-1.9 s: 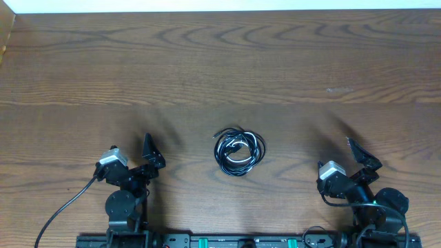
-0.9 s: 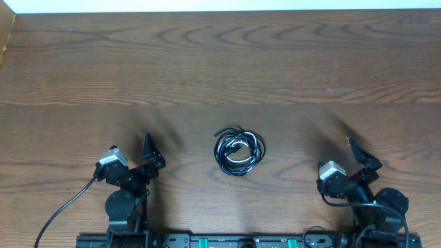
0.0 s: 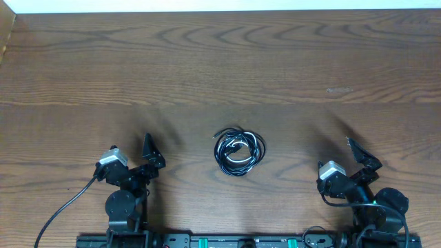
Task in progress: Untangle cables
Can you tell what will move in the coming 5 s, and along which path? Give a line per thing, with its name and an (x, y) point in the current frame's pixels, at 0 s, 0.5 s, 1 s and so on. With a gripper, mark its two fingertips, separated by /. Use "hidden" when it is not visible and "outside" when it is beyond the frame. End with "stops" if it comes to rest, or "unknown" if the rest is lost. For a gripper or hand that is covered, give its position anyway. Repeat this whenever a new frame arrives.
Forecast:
robot's left gripper: (115, 146)/(147, 136) (115, 146)/(147, 136) (115, 146)/(148, 136) (126, 145)/(157, 137) (129, 131)/(164, 127) (139, 81)/(176, 78) (168, 99)/(199, 99) (216, 120)/(234, 132) (178, 75)/(201, 83) (172, 81)/(194, 89) (172, 82)/(194, 90)
robot's right gripper: (320, 163)/(348, 141) (320, 163)/(348, 141) (314, 155)/(350, 137) (318, 150)/(348, 145) (329, 142)/(363, 140) (342, 113)/(381, 114) (312, 109)/(344, 107) (257, 147)/(287, 132) (236, 136)/(267, 132) (240, 152)/(270, 148) (255, 154)/(262, 153)

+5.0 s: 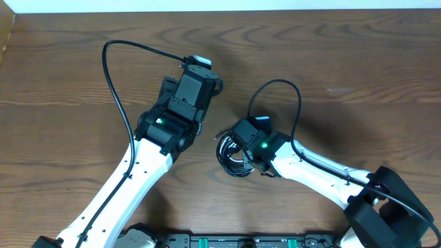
black cable: (238, 154) (239, 157) (239, 157) (239, 157) (242, 159) (247, 129) (255, 114) (265, 113) (275, 112) (275, 112) (239, 122)
white cable: (240, 151) (240, 154) (240, 154) (240, 154) (243, 156) (246, 130) (253, 117) (248, 122) (232, 130) (217, 135) (204, 130)
robot's left gripper: (172, 82)/(194, 90) (173, 82)/(194, 90) (172, 83)/(195, 90) (172, 83)/(195, 90) (171, 82)/(196, 91) (190, 88)/(211, 97) (221, 94)/(247, 110) (237, 74)/(261, 90) (220, 74)/(240, 84) (148, 69)/(170, 72) (163, 42)/(195, 48)
robot's right gripper: (255, 154)/(262, 153) (259, 154)/(259, 154) (255, 154)/(263, 153) (255, 154)/(263, 154) (260, 155)/(260, 155) (260, 101)/(260, 101) (282, 69)/(282, 69) (283, 65)/(283, 65) (347, 84)/(347, 84) outside (369, 74)/(370, 75)

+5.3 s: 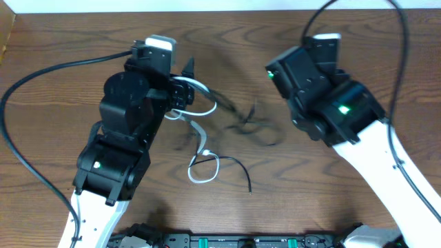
black cable: (217, 127) (216, 142) (222, 155) (227, 157) (226, 154) stops
white cable: (197, 127) (200, 147) (212, 160) (228, 162) (234, 161) (234, 161) (234, 161) (234, 161) (241, 152) (245, 150) (247, 152)
robot's left gripper: (159, 52)/(193, 61) (190, 73)/(223, 86) (207, 145)/(231, 160) (175, 63)/(211, 84) (168, 68)/(205, 87) (168, 69)/(205, 87) (168, 71)/(204, 89) (167, 71)/(204, 88) (167, 71)/(204, 89) (170, 72)/(206, 90) (170, 74)/(206, 91)
robot's right gripper: (310, 79)/(328, 79) (269, 103)/(297, 93) (265, 105)/(301, 91) (253, 117)/(289, 105) (228, 162)/(260, 147) (246, 164)/(274, 159) (240, 142)/(264, 139) (254, 145)/(254, 145) (263, 77)/(263, 77) (294, 43)/(294, 43) (251, 126)/(276, 118)

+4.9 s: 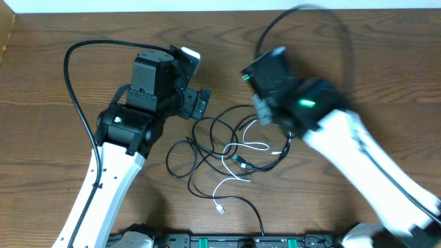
black cable: (227, 152) (227, 152) (227, 152) (227, 152) (221, 144) (246, 127) (258, 123) (255, 128) (260, 123) (261, 119) (262, 116)
white cable: (247, 152) (246, 152) (246, 154) (245, 152) (236, 130) (260, 108) (266, 108) (265, 126) (278, 121) (281, 115) (283, 111)
robot's left gripper: (170, 73)/(206, 91) (170, 74)/(206, 91) (170, 74)/(206, 91) (171, 74)/(206, 91) (174, 75)/(208, 92) (179, 79)/(211, 95) (210, 63)/(237, 86) (231, 65)/(246, 97) (233, 62)/(248, 93) (221, 67)/(239, 95) (220, 69)/(238, 97)
robot's right gripper: (264, 105)/(285, 98) (237, 142)/(260, 137) (249, 145)/(252, 144) (251, 132)/(251, 132) (248, 57)/(248, 57) (298, 3)/(298, 3) (287, 15)/(287, 15) (258, 52)/(258, 52) (291, 85)/(291, 85) (283, 121)/(306, 116) (267, 152)/(287, 144)

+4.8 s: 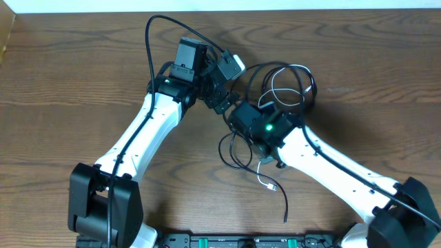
black cable: (262, 116) (262, 116) (262, 116) (265, 117) (271, 122) (272, 126) (270, 129) (270, 131) stops
white cable: (283, 110) (283, 112) (282, 117) (277, 101) (282, 96) (307, 100) (323, 127) (318, 126) (318, 125) (319, 123) (331, 116)
robot's left gripper: (220, 68)/(238, 96) (219, 72)/(237, 100) (219, 73)/(237, 100) (221, 74)/(239, 101) (229, 77)/(246, 106) (244, 76)/(259, 107) (250, 57)/(265, 88) (258, 75)/(271, 104) (281, 104)/(289, 135) (285, 100)/(292, 131) (288, 112)/(289, 113)
robot's right gripper: (269, 148)/(290, 140) (267, 138)/(284, 131) (275, 139)/(275, 139) (277, 103)/(277, 103) (292, 62)/(292, 62) (315, 65)/(315, 65) (337, 94)/(337, 94) (336, 97)/(336, 97) (339, 96)/(339, 96) (334, 92)/(334, 92) (334, 95)/(334, 95)

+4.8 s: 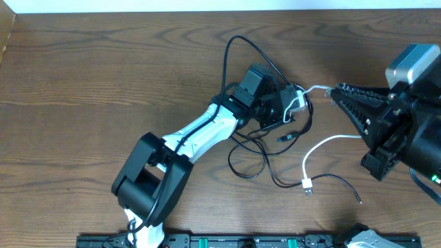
black cable: (270, 132) (266, 135) (262, 138) (221, 99) (168, 89) (138, 96) (118, 104) (140, 112) (170, 117) (200, 122) (195, 115)
white cable: (320, 123) (343, 108) (367, 94) (352, 81) (319, 79) (243, 93) (151, 111) (141, 118) (167, 125) (192, 132) (194, 132)
robot's left gripper: (292, 105)/(295, 119) (282, 109)/(282, 110) (248, 106)/(248, 107) (189, 53)/(190, 54) (93, 36)/(95, 37) (36, 48)/(37, 48) (15, 51)/(16, 51) (204, 28)/(205, 29) (259, 53)/(260, 54) (205, 39)/(219, 58) (123, 11)/(135, 34)
robot's right gripper: (334, 93)/(334, 93) (338, 92)/(338, 92) outside outside outside outside outside outside (343, 77)/(343, 77) (278, 125)/(285, 118) (251, 142)/(272, 118)

